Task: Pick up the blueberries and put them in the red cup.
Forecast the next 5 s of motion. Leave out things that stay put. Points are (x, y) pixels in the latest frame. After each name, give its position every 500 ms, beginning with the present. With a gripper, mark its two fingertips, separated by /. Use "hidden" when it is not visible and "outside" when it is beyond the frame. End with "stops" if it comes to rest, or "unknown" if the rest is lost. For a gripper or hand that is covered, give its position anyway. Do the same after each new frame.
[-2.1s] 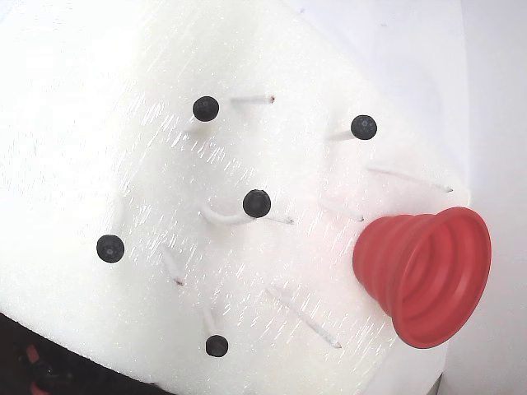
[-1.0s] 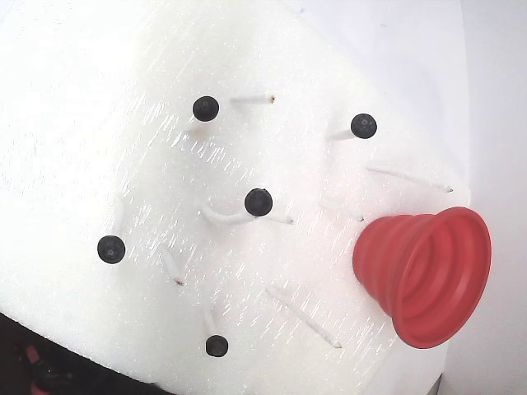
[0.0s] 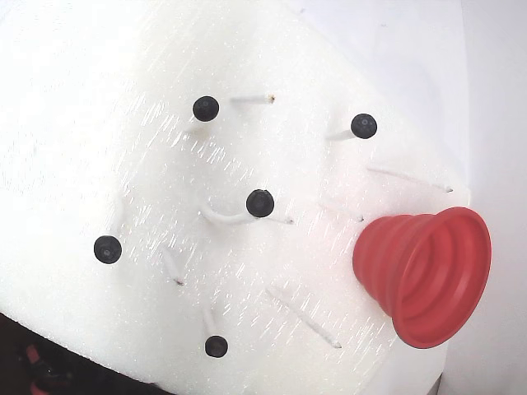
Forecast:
pink-tipped gripper: outside outside outside outside outside outside outside (321, 376)/(348, 367) (317, 345)/(346, 338) (299, 312)/(331, 307) (279, 283)/(315, 280)

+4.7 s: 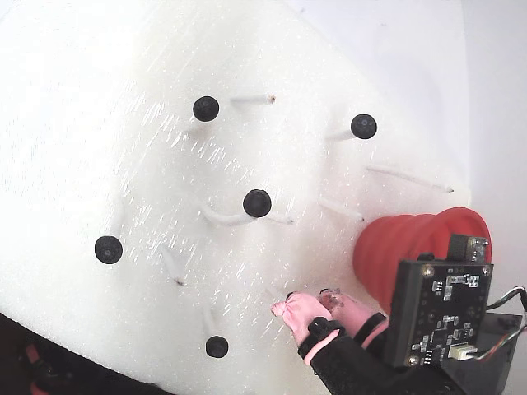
blueberry: (257, 203) (258, 203) (259, 203) (257, 203) (259, 203) (260, 204) (261, 204) (271, 204) (305, 205) (339, 224) (371, 252)
pink-tipped gripper: (291, 298)/(325, 295) (268, 269)/(305, 267) (250, 242)/(290, 241) (243, 216)/(285, 218) (236, 197)/(280, 201) (232, 194)/(276, 197) (232, 195)/(277, 197) (242, 194)/(285, 197) (276, 194)/(315, 199) (310, 214)/(346, 218) (344, 243)/(376, 246)

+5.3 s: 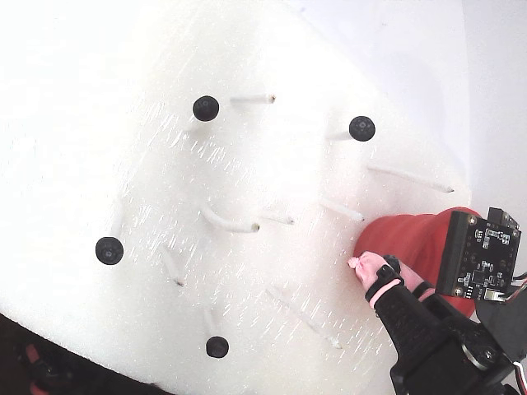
blueberry: (390, 266) (398, 295) (412, 305) (440, 301) (430, 278) (418, 252) (415, 258) hidden hidden hidden hidden
pink-tipped gripper: (366, 257)/(394, 261) (377, 286)/(402, 291) (393, 296)/(416, 302) (424, 292)/(444, 298) (421, 282)/(442, 290) (425, 265)/(446, 273) (424, 240)/(448, 249) (415, 215)/(443, 224) (401, 195)/(432, 205) (370, 182)/(408, 192) (335, 169)/(378, 179)

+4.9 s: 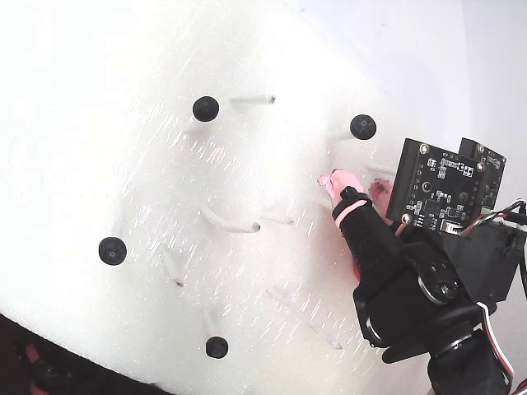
blueberry: (362, 128) (362, 128) (362, 128) (362, 128) (362, 128) (365, 128) (369, 127) (376, 126) (396, 135) (418, 157) (434, 186)
pink-tipped gripper: (336, 174)/(379, 184) (337, 149)/(379, 162) (343, 130)/(383, 145) (341, 118)/(381, 135) (335, 111)/(375, 129) (345, 112)/(378, 128) (351, 111)/(381, 126) (358, 110)/(388, 124) (378, 117)/(407, 132) (400, 139)/(427, 154) (417, 170)/(441, 183)

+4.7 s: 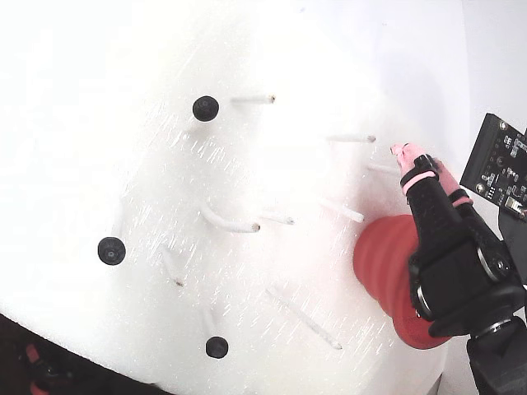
blueberry: (427, 165) (439, 200) (447, 233) (451, 257) (460, 278) (425, 281) hidden hidden hidden hidden hidden
pink-tipped gripper: (409, 148)/(435, 163) (423, 184)/(446, 197) (432, 219)/(453, 229) (438, 245)/(456, 255) (448, 268)/(464, 277) (439, 275)/(459, 285) (432, 273)/(456, 283) (421, 288)/(448, 292) (407, 316)/(437, 314) (353, 333)/(388, 326) (300, 351)/(339, 339)

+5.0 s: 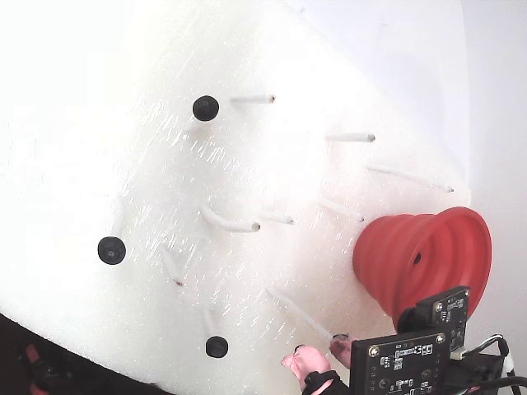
pink-tipped gripper: (300, 351)/(339, 339) (261, 348)/(303, 338) (236, 349)/(277, 339) (214, 350)/(254, 340) (207, 347)/(244, 338) (204, 343)/(237, 334) (200, 339)/(230, 331) (198, 342)/(224, 334) (199, 354)/(223, 345) (203, 345)/(230, 337) (198, 348)/(224, 340)

